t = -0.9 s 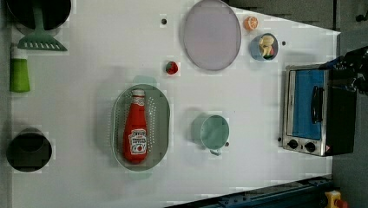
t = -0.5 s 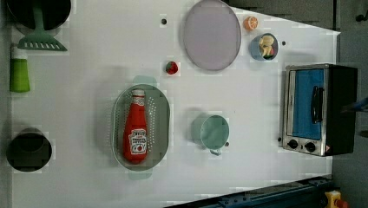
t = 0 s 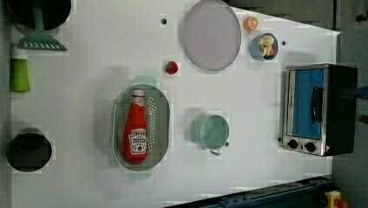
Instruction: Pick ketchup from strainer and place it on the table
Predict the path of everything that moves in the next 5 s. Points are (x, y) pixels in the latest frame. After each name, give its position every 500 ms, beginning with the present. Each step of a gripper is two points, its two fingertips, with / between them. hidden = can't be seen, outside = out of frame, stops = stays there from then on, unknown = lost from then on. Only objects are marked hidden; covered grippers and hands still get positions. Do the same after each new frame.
red ketchup bottle: (136, 129) (136, 129) (136, 129) (136, 129) (136, 129) (137, 128) (136, 123) (148, 124) (165, 128) (203, 102) (248, 76)
black robot gripper: (342, 93)/(358, 118) (261, 119)/(282, 136) (181, 145)/(206, 153) (140, 152)/(165, 157) (127, 155)/(150, 156) (127, 151)/(146, 153) (125, 144)/(142, 146) (135, 145)/(151, 147) (150, 149)/(166, 152) (190, 124)/(206, 127) (235, 92)/(251, 99)

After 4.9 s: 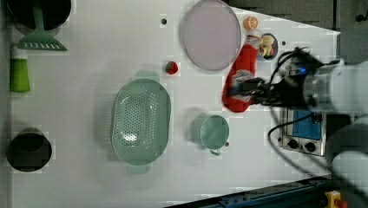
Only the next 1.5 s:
red ketchup bottle: (242, 74) (268, 80) (290, 87) (269, 94)
black robot gripper: (228, 91)/(244, 98) (256, 92)/(272, 101) (280, 94)/(296, 105) (259, 102)/(274, 111)

